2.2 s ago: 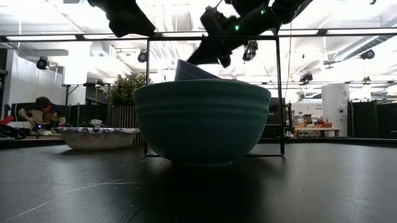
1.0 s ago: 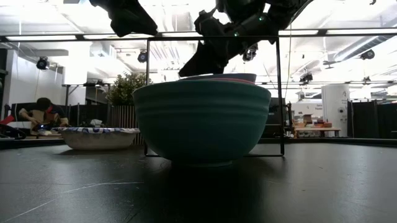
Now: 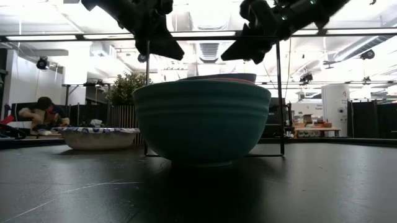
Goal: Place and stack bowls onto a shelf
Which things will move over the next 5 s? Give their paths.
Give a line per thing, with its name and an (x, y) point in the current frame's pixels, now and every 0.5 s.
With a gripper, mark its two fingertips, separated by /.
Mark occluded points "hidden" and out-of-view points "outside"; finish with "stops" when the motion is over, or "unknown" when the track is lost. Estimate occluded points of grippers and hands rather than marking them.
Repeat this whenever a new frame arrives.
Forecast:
white paper bowl with blue-patterned rim: (98, 138) (98, 138) (98, 138) (98, 138) (98, 138) (98, 138) (98, 138) (99, 136) (102, 125) (139, 62) (182, 48)
left gripper: (181, 60)/(184, 53) (183, 56)/(187, 50) (182, 58)/(185, 51) (172, 64)/(176, 59) (107, 81)/(111, 79) (89, 97)/(96, 97) (82, 132)/(93, 130) (88, 137)/(92, 132) (93, 116)/(97, 113) (121, 47)/(125, 43) (172, 46)/(175, 42)
right gripper: (220, 56)/(223, 61) (216, 74)/(220, 77) (215, 50)/(217, 54) (222, 46)/(225, 50) (231, 42)/(233, 47) (236, 48)/(238, 52) (238, 53)/(241, 57) (238, 53)/(241, 57) (238, 53)/(241, 58) (238, 53)/(241, 58) (242, 56)/(244, 60)

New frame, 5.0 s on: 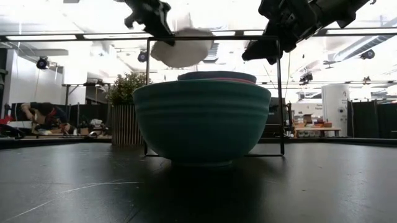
left gripper: (172, 46)/(175, 42) (181, 75)/(185, 72) (183, 86)/(189, 83) (180, 84)/(190, 81) (178, 82)/(190, 79) (169, 54)/(176, 50) (156, 38)/(159, 32) (151, 40)/(155, 32) (152, 47)/(157, 39) (156, 56)/(160, 48) (158, 58)/(160, 50)
right gripper: (242, 56)/(244, 60) (244, 53)/(247, 57) (244, 50)/(247, 55) (244, 49)/(246, 53) (243, 47)/(245, 52) (223, 49)/(226, 53) (194, 66)/(197, 69) (193, 80)/(197, 83) (198, 81)/(202, 84) (202, 74)/(207, 77) (232, 46)/(234, 51)

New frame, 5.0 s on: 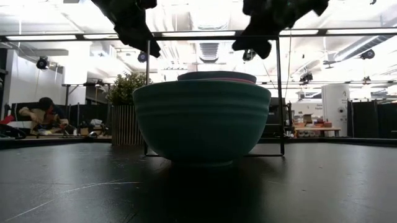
teal ribbed bowl: (202, 122) (202, 122) (202, 122) (202, 122) (202, 122) (202, 122) (202, 122) (202, 122) (200, 109) (190, 44) hidden
left gripper: (158, 58)/(160, 50) (158, 60)/(161, 53) (158, 60)/(161, 53) (156, 60)/(159, 53) (148, 39)/(152, 36) outside (171, 47)/(176, 42) (169, 85)/(181, 79) (151, 106)/(174, 98) outside outside
right gripper: (232, 46)/(234, 51) (265, 50)/(268, 53) (334, 70)/(339, 70) (362, 60)/(368, 60) (340, 40)/(354, 46) (322, 35)/(330, 42) (327, 30)/(332, 39) (334, 28)/(337, 37) (340, 26)/(342, 35) (338, 26)/(340, 35) (331, 22)/(335, 32)

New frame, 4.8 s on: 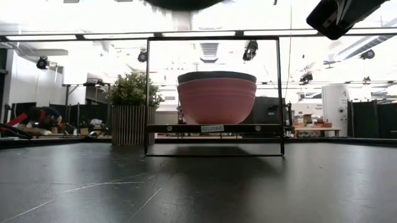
teal ribbed bowl: (183, 0) hidden (210, 20) (209, 40) (212, 55) (215, 62) (215, 66) (215, 66) (215, 69) (215, 74) (215, 74)
left gripper: outside outside (177, 2)/(185, 0) (184, 26)/(191, 22) (188, 43)/(195, 37) (181, 47)/(190, 44) (180, 41)/(188, 40) (197, 28)/(201, 24) (194, 44)/(193, 36) (193, 56)/(190, 46) (198, 55)/(195, 50)
right gripper: (336, 25)/(339, 35) (316, 16)/(322, 26) (291, 11)/(301, 17) (285, 8)/(293, 14) (286, 7)/(291, 13) (284, 5)/(288, 9) (270, 5)/(274, 9) (245, 9)/(247, 14) (241, 13)/(243, 18) (240, 17)/(242, 22) (236, 34)/(238, 39)

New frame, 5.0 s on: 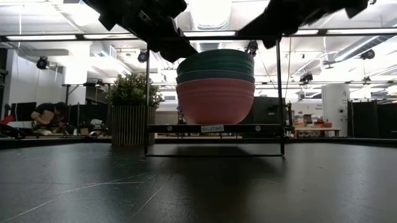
left gripper: (198, 55)/(195, 50) (198, 55)/(199, 51) (194, 56)/(197, 52) (187, 56)/(190, 52) (185, 61)/(188, 56) (183, 63)/(186, 59) (178, 47)/(181, 42) (150, 34)/(157, 28) (136, 29)/(144, 22) (142, 20)/(147, 16) (143, 16)/(147, 13)
right gripper: (236, 33)/(238, 38) (240, 47)/(242, 52) (242, 56)/(246, 60) (244, 58)/(247, 63) (245, 59)/(248, 64) (244, 52)/(247, 57) (251, 33)/(254, 38) (273, 28)/(280, 32) outside outside outside

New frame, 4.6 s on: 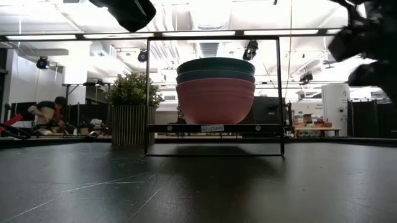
left gripper: (143, 19)/(147, 15) (143, 15)/(147, 12) (143, 12)/(148, 9) (143, 9)/(148, 6) (151, 25)/(155, 21) (144, 38)/(148, 34) (139, 42)/(144, 38) (139, 43)/(143, 39) (139, 43)/(143, 39) (137, 48)/(141, 44) (135, 51)/(139, 48)
right gripper: outside outside outside outside (251, 17)/(258, 24) (234, 60)/(239, 66) (225, 83)/(230, 87) (221, 81)/(228, 85) (218, 76)/(228, 79) (208, 82)/(216, 86) (200, 88)/(206, 92)

